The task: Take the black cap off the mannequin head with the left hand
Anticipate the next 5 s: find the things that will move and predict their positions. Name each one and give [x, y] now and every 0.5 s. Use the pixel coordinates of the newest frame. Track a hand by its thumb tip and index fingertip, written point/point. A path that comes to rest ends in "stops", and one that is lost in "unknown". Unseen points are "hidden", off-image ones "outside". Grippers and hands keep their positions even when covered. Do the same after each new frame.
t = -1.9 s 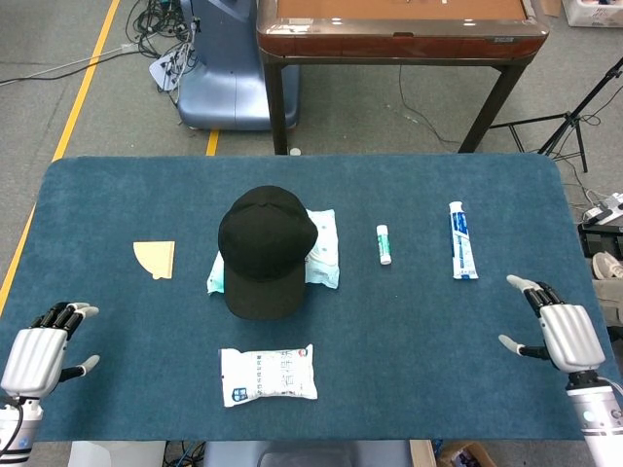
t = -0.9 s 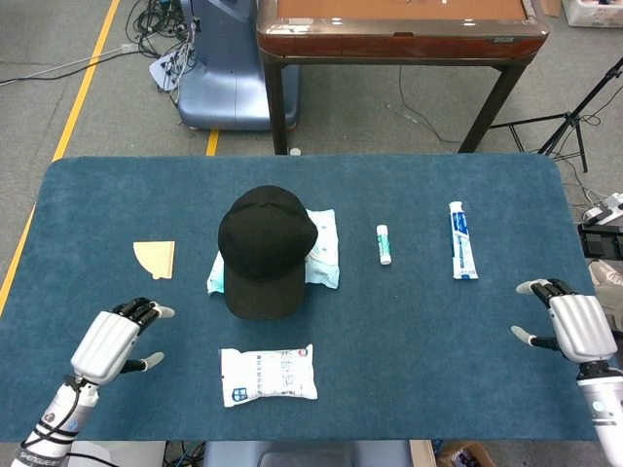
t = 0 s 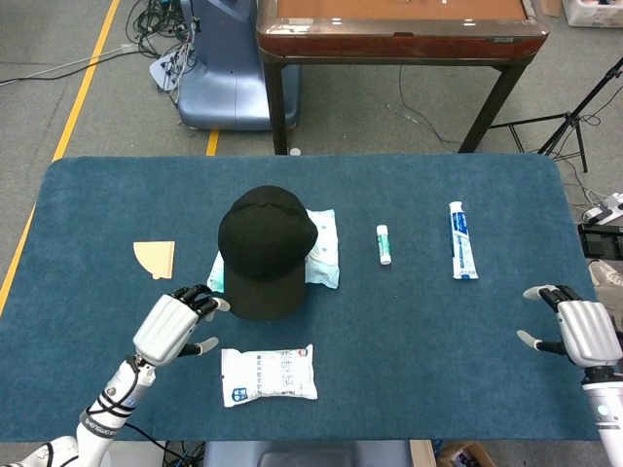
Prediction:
left hand: [217, 340]/[229, 308] [229, 333]/[236, 308] [242, 332]/[248, 310] [251, 327]/[256, 307] [256, 322]/[259, 304] [259, 319]/[260, 302] [261, 318]/[260, 302] [266, 318]/[263, 306] [267, 317]/[263, 306] [267, 313]/[262, 306] [266, 310]/[262, 305]

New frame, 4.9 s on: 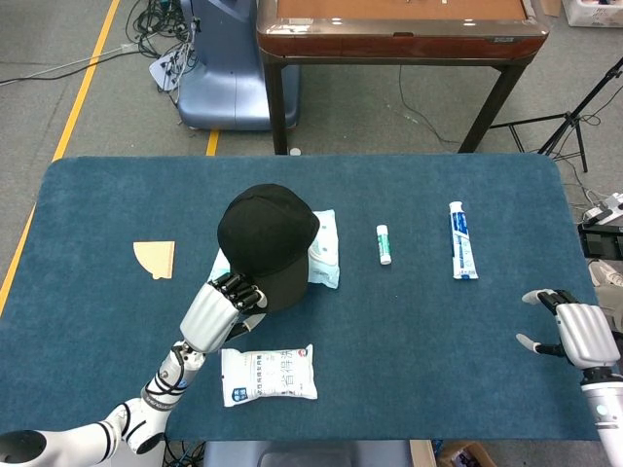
black cap: [267, 246] [266, 245] [266, 245] [266, 242] [267, 237] [266, 231] [266, 227] [268, 221] [260, 201] [259, 187] [213, 172]
left hand: [267, 310]/[263, 306] [265, 308]/[260, 305] [263, 306]/[258, 302] [264, 299]/[258, 295] [267, 289]/[260, 286] [266, 278]/[259, 275] [269, 269]/[263, 267] [276, 257]/[270, 256] [272, 230]/[265, 228] [265, 212]/[258, 209] [218, 192]/[211, 188]

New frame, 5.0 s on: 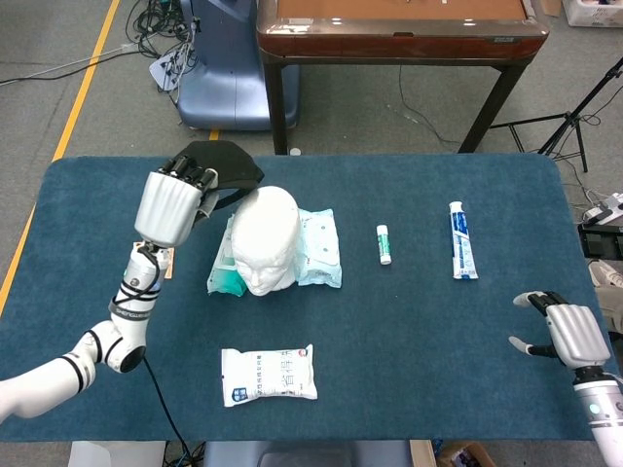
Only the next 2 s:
black cap: [213, 172] [160, 191] [144, 228] [139, 270] [146, 280]
left hand: [218, 192]/[211, 188] [169, 206]/[163, 203] [150, 266]/[145, 263] [129, 327]/[151, 274] [112, 359]/[130, 296]

